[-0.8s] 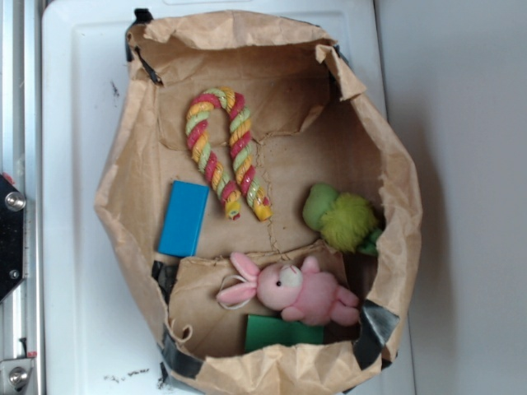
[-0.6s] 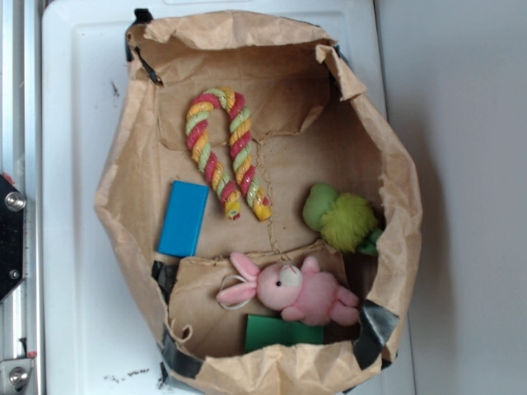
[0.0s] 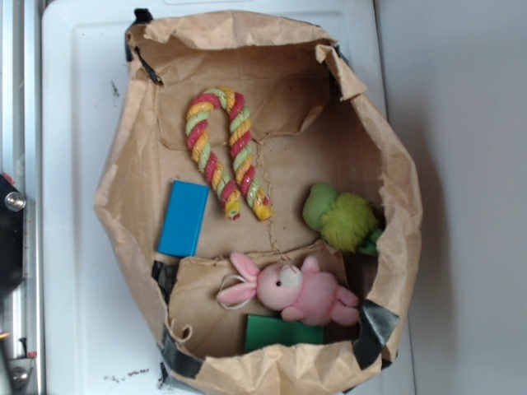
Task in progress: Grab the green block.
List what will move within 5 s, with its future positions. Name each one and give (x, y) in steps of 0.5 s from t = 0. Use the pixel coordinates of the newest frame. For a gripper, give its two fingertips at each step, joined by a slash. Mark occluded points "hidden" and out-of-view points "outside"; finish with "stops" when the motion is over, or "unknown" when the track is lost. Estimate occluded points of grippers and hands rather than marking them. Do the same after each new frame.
robot gripper: outside outside (226, 303)/(222, 185) (257, 302)/(253, 188) (268, 309)/(265, 202) (255, 321)/(253, 220) (241, 330)/(239, 232) (240, 320)/(237, 222) (261, 298)/(250, 203) (278, 289)/(262, 200) (270, 327)/(260, 244)

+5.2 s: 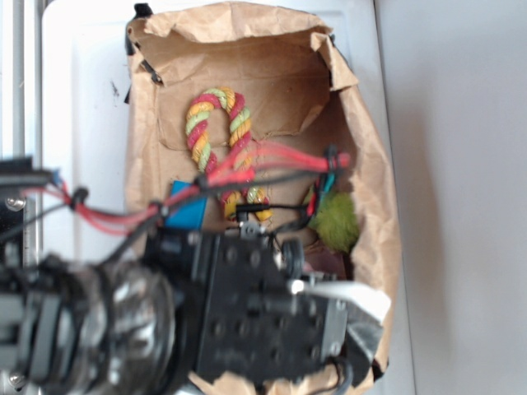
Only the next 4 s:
green block: hidden hidden (284, 340) hidden hidden hidden hidden hidden (219, 206)
pink plush bunny: (296, 293) (296, 293) (296, 293) (298, 293) (301, 292) (297, 286) (270, 259) (242, 232) (236, 225)
robot gripper: (265, 346)/(259, 265) (261, 358)/(256, 281) (266, 354)/(258, 279) (273, 353)/(264, 284) (281, 353)/(274, 293) (282, 345)/(276, 293) (260, 303)/(250, 256) (237, 261)/(224, 218) (227, 228)/(211, 186)

